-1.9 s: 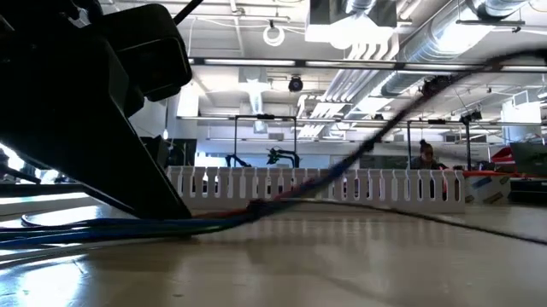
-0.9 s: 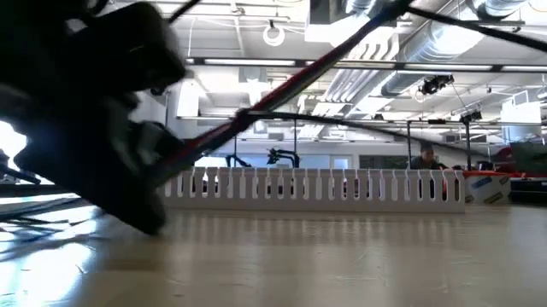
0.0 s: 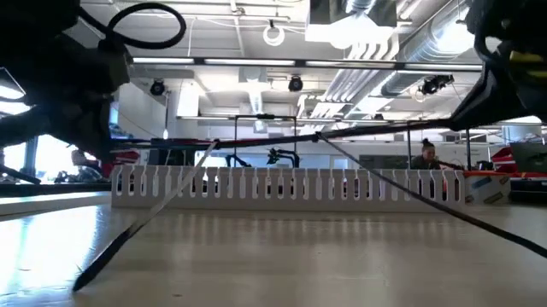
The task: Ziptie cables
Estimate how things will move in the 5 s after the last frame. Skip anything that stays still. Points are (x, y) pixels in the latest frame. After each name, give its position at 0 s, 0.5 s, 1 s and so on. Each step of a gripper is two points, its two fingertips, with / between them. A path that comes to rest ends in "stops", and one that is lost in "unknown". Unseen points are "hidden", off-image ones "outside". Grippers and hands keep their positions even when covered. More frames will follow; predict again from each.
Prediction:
multicolored cable bundle: (278, 141) (282, 149) (286, 168) (286, 182) (286, 186) (286, 188) (286, 188) (286, 189) (291, 194) (292, 195) (275, 195)
white slotted cable duct: (288, 189) (288, 189) (288, 189) (288, 189) (288, 189) (288, 189) (288, 189) (288, 189) (288, 189) (288, 189) (270, 189)
long white duct cover: (47, 204) (47, 204) (47, 204) (42, 204) (31, 203) (19, 203) stops
black zip tie: (147, 218) (147, 219) (151, 218) (205, 166) (216, 123) (215, 85) (228, 85) (212, 85) (231, 88) (238, 90) (218, 90)
black zip tie: (436, 206) (432, 214) (430, 224) (376, 177) (369, 133) (376, 92) (359, 81) (363, 81) (378, 85) (384, 87) (335, 94)
robot's left gripper: (111, 159)/(111, 159) (119, 167)/(119, 167) (109, 184)/(109, 185) (106, 191)/(105, 191) (109, 161)/(98, 173) (168, 110)/(157, 120) (197, 67)/(185, 69) (180, 108)/(164, 108) (241, 137)/(241, 137) (226, 45)/(225, 44) (278, 23)/(278, 23)
robot's right gripper: (453, 126)/(453, 125) (451, 132)/(451, 131) (444, 150)/(444, 150) (446, 149)/(445, 148) (448, 147)/(448, 146) (447, 149)/(446, 148) (453, 159)/(452, 158) (458, 163)/(457, 162) (491, 185)/(474, 164) (473, 117)/(468, 103) (340, 101)/(342, 101)

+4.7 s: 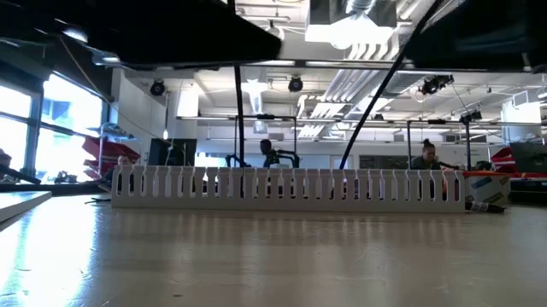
multicolored cable bundle: (292, 195) (264, 195) (235, 194) stops
white slotted cable duct: (288, 189) (259, 189) (229, 188) stops
black zip tie: (238, 90) (204, 90) (170, 90) (168, 90) (168, 90) (168, 90) (167, 90) (170, 90) stops
black zip tie: (384, 87) (302, 99) (220, 111) (227, 102) (248, 101) (258, 99) (248, 91) (239, 90) (230, 90) (227, 90) (223, 91)
robot's left gripper: (280, 48)/(280, 48) outside outside (100, 130)/(93, 134) (130, 182)/(119, 188) (154, 138)/(150, 138) (125, 96)/(115, 95) (142, 95)/(134, 98) (206, 34)/(198, 31) (214, 22)/(210, 19) (217, 28)/(217, 28)
robot's right gripper: (405, 53)/(413, 61) (310, 142)/(311, 142) (216, 144)/(216, 144) (213, 118)/(213, 118) (236, 72)/(236, 72) (356, 51)/(356, 53) (230, 121)/(241, 111) (197, 79)/(197, 79) (192, 92)/(192, 92) (193, 94)/(193, 94) (198, 105)/(198, 105)

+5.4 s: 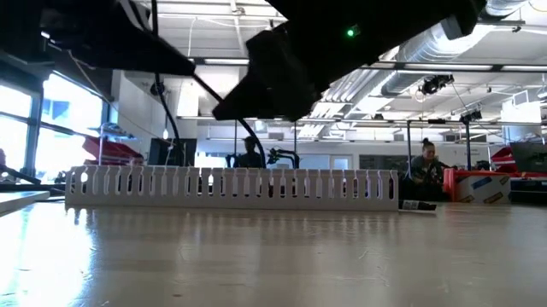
multicolored cable bundle: (235, 194) (235, 194) (235, 194) (240, 193) (251, 189) (263, 186) (264, 185) (262, 186) (261, 186) (254, 186) (250, 193)
white slotted cable duct: (232, 188) (232, 188) (232, 188) (241, 186) (260, 182) (278, 177) (281, 177) (279, 178) (278, 179) (269, 176) (263, 180)
black zip tie: (160, 92) (151, 112) (148, 126) (140, 137) (135, 147) (129, 157) (128, 162) (128, 165) (128, 167) (121, 163) (115, 161)
black zip tie: (214, 94) (207, 118) (203, 140) (196, 150) (194, 149) (193, 149) (192, 149) (192, 150) (192, 150) (191, 131) (190, 127)
robot's left gripper: (196, 67)/(196, 67) (173, 107)/(173, 107) (152, 131)/(152, 131) (127, 151)/(127, 151) (125, 145)/(125, 145) (134, 145)/(134, 145) (110, 165)/(110, 165) (104, 165)/(104, 165) (100, 193)/(100, 193) (125, 158)/(125, 158) (113, 157)/(113, 157)
robot's right gripper: (216, 114)/(223, 109) (269, 152)/(275, 145) (289, 171)/(294, 164) (300, 182)/(300, 182) (323, 192)/(323, 191) (338, 170)/(338, 170) (362, 172)/(362, 172) (358, 172)/(358, 172) (356, 171)/(356, 171) (362, 175)/(362, 175) (350, 171)/(350, 171)

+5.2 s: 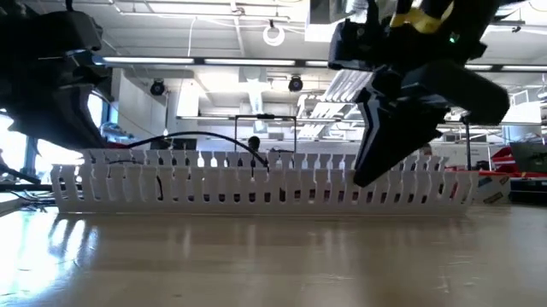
multicolored cable bundle: (250, 197) (256, 197) (263, 196) (273, 195) (275, 199) stops
white slotted cable duct: (263, 183) (273, 182) (284, 182) (298, 184) (305, 191) stops
long white duct cover: (19, 200) (19, 200) (19, 200) (19, 200) (19, 200) (19, 200) (19, 200) (19, 200) (19, 200) (19, 200) (79, 204)
black zip tie: (115, 162) (115, 155) (116, 155) (120, 170) (130, 174) (136, 166) (137, 171) (152, 158) (170, 141) (189, 124) (192, 124)
black zip tie: (190, 133) (189, 140) (189, 148) (194, 157) (200, 157) (204, 143) (205, 162) (220, 152) (239, 131) (258, 111) (258, 110)
robot's left gripper: (106, 155)/(106, 155) (107, 131)/(107, 131) (69, 145)/(69, 145) (90, 172)/(90, 172) (96, 187)/(96, 187) (101, 184)/(101, 184) (101, 183)/(96, 186) (128, 101)/(118, 98) (107, 68)/(95, 57) outside (170, 155)/(166, 152)
robot's right gripper: (356, 183)/(356, 183) (362, 193)/(362, 193) (363, 191)/(363, 191) (367, 180)/(367, 180) (369, 178)/(365, 176) (349, 95)/(344, 100) (244, 105)/(252, 108) (242, 92)/(247, 94) (260, 43)/(265, 47) outside outside

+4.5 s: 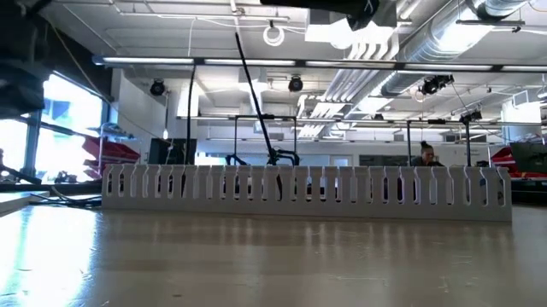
white slotted cable duct: (306, 192) (306, 191) (306, 191) (312, 190) (323, 190) (323, 190) (316, 191) (311, 191) (311, 191) (311, 191) (301, 190)
long white duct cover: (19, 200) (79, 204) (139, 208) (215, 214) (297, 221) (299, 221) (299, 221) (327, 215) stops
black zip tie: (189, 124) (192, 124) (195, 124) (197, 122) (199, 119) (199, 119) (199, 121) stops
black zip tie: (258, 111) (258, 110) (257, 110) (258, 105) (259, 96) (259, 95) (260, 101) (260, 104) (260, 104) (260, 104) (256, 108)
robot's left gripper: outside (170, 155)/(166, 152) (131, 60)/(128, 56) (74, 130)/(74, 130) (84, 135)/(83, 135) (99, 134)/(98, 134) (99, 134)/(98, 134) (100, 132)/(100, 131) stops
robot's right gripper: outside outside (189, 73)/(205, 91) (231, 224)/(238, 222) (333, 97)/(333, 99) (273, 155)/(282, 152) (274, 233)/(286, 210) (338, 187)/(334, 170) (270, 236)/(277, 208) (287, 253)/(288, 222) (284, 257)/(283, 229)

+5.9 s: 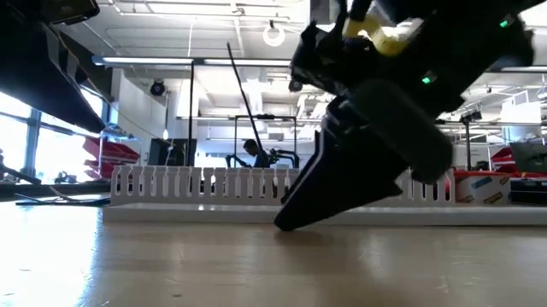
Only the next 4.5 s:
long white duct cover: (327, 215) (318, 216) (313, 221) (311, 209) (303, 177) (295, 145) (283, 128) (270, 135) (273, 147) (272, 141)
black zip tie: (250, 115) (250, 115) (250, 115) (250, 115) (250, 115) (250, 115) (249, 117) (244, 120) (240, 124) (239, 126)
robot's left gripper: (101, 127)/(100, 126) (99, 123)/(98, 123) (99, 123)/(98, 123) (98, 121)/(97, 121) (130, 27)/(130, 27) (162, 24)/(162, 24) (178, 104)/(178, 104) (167, 113)/(167, 113) (163, 116)/(163, 116) (163, 121)/(163, 121)
robot's right gripper: (283, 235)/(289, 214) (279, 222)/(280, 206) (256, 228)/(268, 211) (270, 289)/(280, 268) (263, 178)/(266, 171) (218, 108)/(227, 112) (218, 131)/(226, 140) (211, 134)/(218, 140) (214, 154)/(222, 156) (217, 153)/(225, 155)

